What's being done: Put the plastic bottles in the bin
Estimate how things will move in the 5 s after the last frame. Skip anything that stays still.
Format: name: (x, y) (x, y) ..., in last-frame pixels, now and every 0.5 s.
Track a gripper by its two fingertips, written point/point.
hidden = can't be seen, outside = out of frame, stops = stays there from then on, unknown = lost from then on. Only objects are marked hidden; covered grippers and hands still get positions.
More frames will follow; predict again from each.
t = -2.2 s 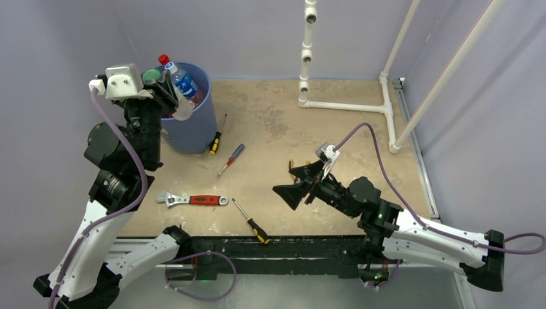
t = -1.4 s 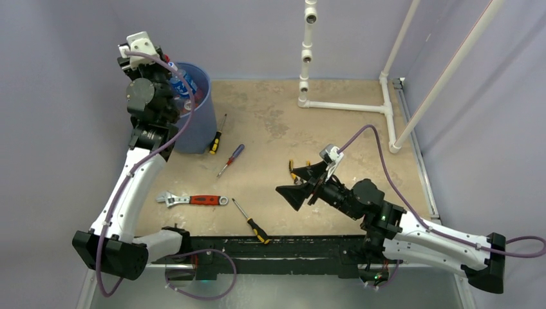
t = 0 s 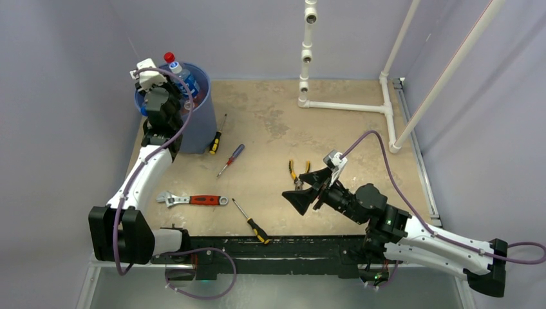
robot's left gripper: (155, 83)/(167, 78) (152, 84)/(170, 77) (142, 67)/(166, 56) (170, 65)/(179, 62) (171, 65)/(180, 62) (184, 62)/(193, 61) (169, 69)/(196, 63) (113, 85)/(144, 65) (136, 116)/(161, 99) (136, 111)/(150, 101) (139, 102)/(146, 97)

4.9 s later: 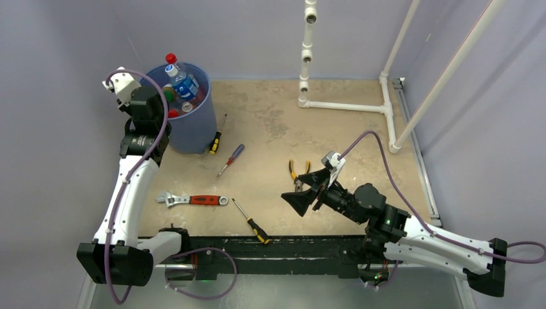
robot's left gripper: (140, 104)/(146, 100) (141, 103)/(148, 98) (137, 116)/(156, 102) (140, 70)/(158, 59) (174, 63)/(186, 57) (179, 62)/(195, 54) (161, 85)/(184, 75) (161, 118)/(189, 107) (191, 138)/(218, 134) (204, 141)/(231, 139) (200, 134)/(227, 133)
robot's right gripper: (282, 194)/(297, 176) (282, 194)/(297, 177) (281, 195)/(296, 178) (279, 196)/(295, 180) (278, 196)/(295, 180) (277, 196)/(294, 180) (280, 192)/(297, 177) (295, 177)/(310, 167) (295, 173)/(311, 168) (291, 174)/(309, 169) (296, 170)/(314, 165)

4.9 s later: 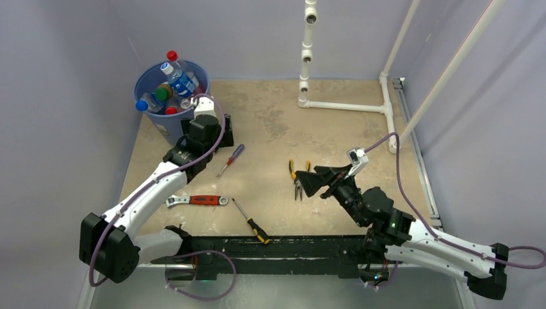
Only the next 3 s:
robot's left gripper: (200, 134)/(227, 132) (209, 140)/(235, 141) (185, 154)/(211, 153) (194, 137)/(222, 135) (153, 82)/(188, 74) (185, 65)/(220, 62) (181, 110)/(213, 106)
robot's right gripper: (296, 171)/(314, 166) (294, 162)/(315, 164) (303, 154)/(327, 159) (306, 157)/(329, 158) (317, 120)/(343, 116) (302, 92)/(337, 87) (286, 117)/(318, 110)

